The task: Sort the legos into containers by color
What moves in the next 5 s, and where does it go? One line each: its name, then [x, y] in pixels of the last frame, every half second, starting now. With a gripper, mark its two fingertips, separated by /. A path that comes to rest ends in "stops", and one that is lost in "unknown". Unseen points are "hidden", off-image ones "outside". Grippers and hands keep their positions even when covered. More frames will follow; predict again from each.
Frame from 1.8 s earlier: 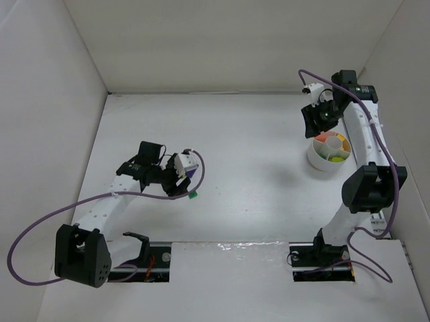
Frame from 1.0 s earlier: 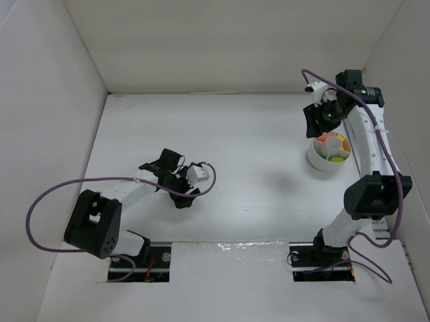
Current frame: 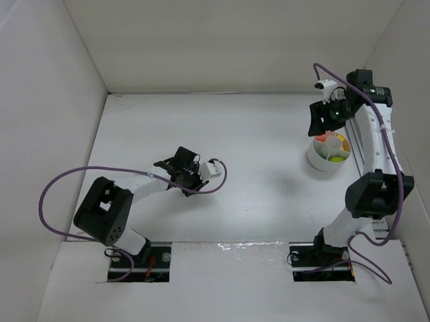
dark green lego brick: hidden hidden [212, 131] [220, 116] [220, 103] [219, 102] [218, 101] [218, 101] [218, 100] [219, 100] [272, 117]
robot's left gripper: [196, 189]/[197, 191] [205, 155]/[207, 157] [212, 123]/[213, 124] [223, 97]/[224, 97] [218, 95]/[219, 94] [218, 95]/[218, 94] [218, 95]/[218, 93] [218, 94]/[218, 93] [217, 94]/[218, 92] [216, 98]/[219, 89] [203, 103]/[210, 96]
robot's right gripper: [309, 134]/[320, 130] [292, 137]/[297, 137] [274, 130]/[273, 135] [253, 126]/[251, 130] [248, 107]/[251, 104] [228, 108]/[228, 109] [222, 108]/[222, 109] [218, 105]/[217, 105] [216, 106]/[216, 106] [217, 105]/[217, 106] [287, 113]/[288, 114]

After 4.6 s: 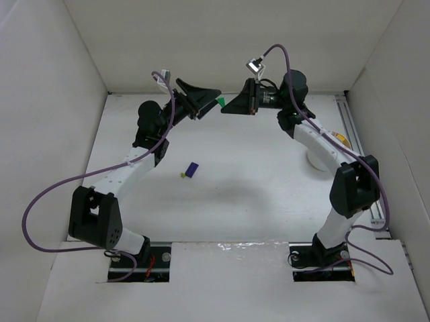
dark green lego brick: [221, 102] [288, 122] [321, 132] [330, 135] [327, 138] [323, 141] [322, 145] [322, 147] [320, 151] stops
robot's left gripper: [216, 99]/[219, 90] [203, 105]/[210, 99] [202, 113]/[213, 110] [202, 115]/[213, 113] [201, 115]/[213, 114] [201, 115]/[213, 114] [201, 117]/[213, 116] [200, 117]/[213, 116] [201, 117]/[213, 116] [191, 123]/[207, 127] [165, 149]/[183, 162]
robot's right gripper: [221, 109]/[221, 109] [297, 120]/[298, 120] [325, 146]/[329, 146] [335, 144]/[339, 143] [324, 147]/[328, 146] [326, 147]/[329, 146] [325, 150]/[328, 149] [326, 154]/[329, 152] [325, 155]/[330, 153] [317, 149]/[326, 145] [281, 145]/[289, 138]

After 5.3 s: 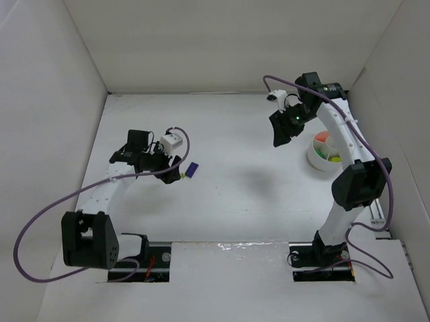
small lime green lego: [183, 175] [183, 175] [183, 175] [183, 175] [183, 175] [183, 176] [183, 175] [191, 159] [201, 139] [206, 133] [210, 127]
robot's left gripper: [170, 168]/[180, 177] [175, 173]/[179, 185] [178, 166]/[177, 177] [180, 169]/[179, 179] [184, 170]/[182, 178] [184, 171]/[182, 177] [183, 173]/[183, 175] [185, 159]/[185, 161] [205, 131]/[206, 134] [207, 125]/[208, 127] [208, 125]/[209, 127]
robot's right gripper: [274, 145]/[282, 139] [276, 146]/[284, 139] [283, 146]/[291, 139] [285, 145]/[293, 138] [286, 145]/[294, 138] [286, 145]/[294, 138] [285, 145]/[293, 139] [291, 139]/[298, 136] [275, 138]/[276, 137] [245, 135]/[244, 133] [229, 122]/[232, 115]

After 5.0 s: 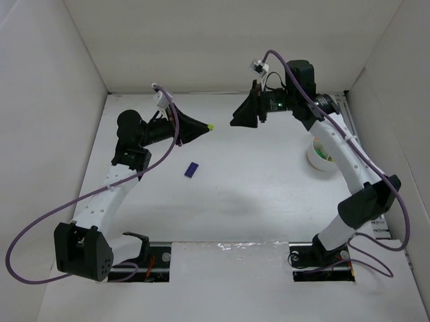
small lime green lego: [210, 127] [210, 129] [212, 132] [214, 134] [214, 134] [213, 133] [233, 130] [274, 131] [318, 149] hidden [339, 154]
robot's left gripper: [208, 126]/[209, 127] [208, 129]/[209, 130] [212, 134]/[213, 135] [212, 133]/[212, 134] [212, 133]/[212, 134] [212, 132]/[213, 133] [207, 128]/[214, 137] [206, 143]/[211, 158] [205, 142]/[212, 155] [206, 133]/[215, 145] [200, 131]/[215, 142]
robot's right gripper: [229, 122]/[232, 115] [228, 141]/[227, 128] [220, 142]/[220, 129] [216, 140]/[216, 129] [214, 140]/[214, 131] [212, 135]/[212, 132] [214, 136]/[214, 134] [269, 128]/[270, 127] [333, 156]/[335, 155] [338, 164]/[340, 163] [341, 151]/[343, 151]

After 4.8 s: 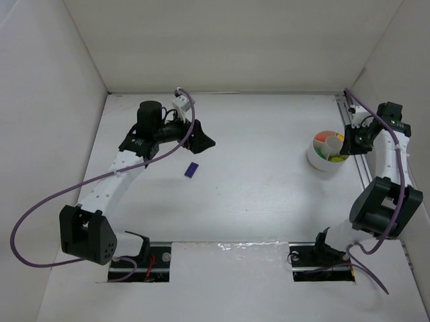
dark blue-purple flat lego: [191, 170] [191, 170] [191, 170] [191, 170] hidden hidden hidden hidden hidden [212, 150] [219, 146]
robot's left gripper: [201, 130]/[215, 142] [199, 131]/[214, 142] [198, 128]/[214, 138] [183, 145]/[201, 155] [178, 167]/[192, 175] [181, 171]/[195, 178] [184, 172]/[197, 178] [189, 172]/[195, 175] [194, 165]/[199, 168] [205, 154]/[209, 159] [212, 149]/[216, 155]
robot's right gripper: [342, 153]/[344, 153] [340, 152]/[342, 152] [338, 152]/[344, 152] [325, 142]/[332, 140] [316, 137]/[323, 135] [318, 136]/[325, 134] [319, 136]/[325, 134] [318, 136]/[325, 134] [294, 135]/[301, 134] [255, 125]/[260, 124] [239, 132]/[245, 131]

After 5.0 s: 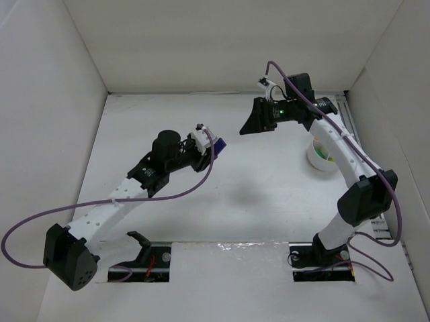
dark blue-purple flat lego: [219, 146] [221, 146] [222, 148] [222, 148] [236, 136] [332, 126] [342, 135] [338, 135] stops
robot's left gripper: [212, 149]/[216, 155] [215, 148]/[219, 154] [217, 149]/[221, 155] [215, 147]/[221, 156] [204, 140]/[221, 162] [188, 140]/[208, 158] [190, 141]/[210, 158] [191, 140]/[211, 156] [192, 140]/[212, 156] stops
robot's right gripper: [239, 132]/[245, 131] [227, 142]/[233, 141] [222, 146]/[227, 145] [222, 146]/[223, 146] [230, 141]/[231, 140] [328, 120]/[331, 120] [341, 132]/[344, 132] [339, 133]/[341, 133] stops

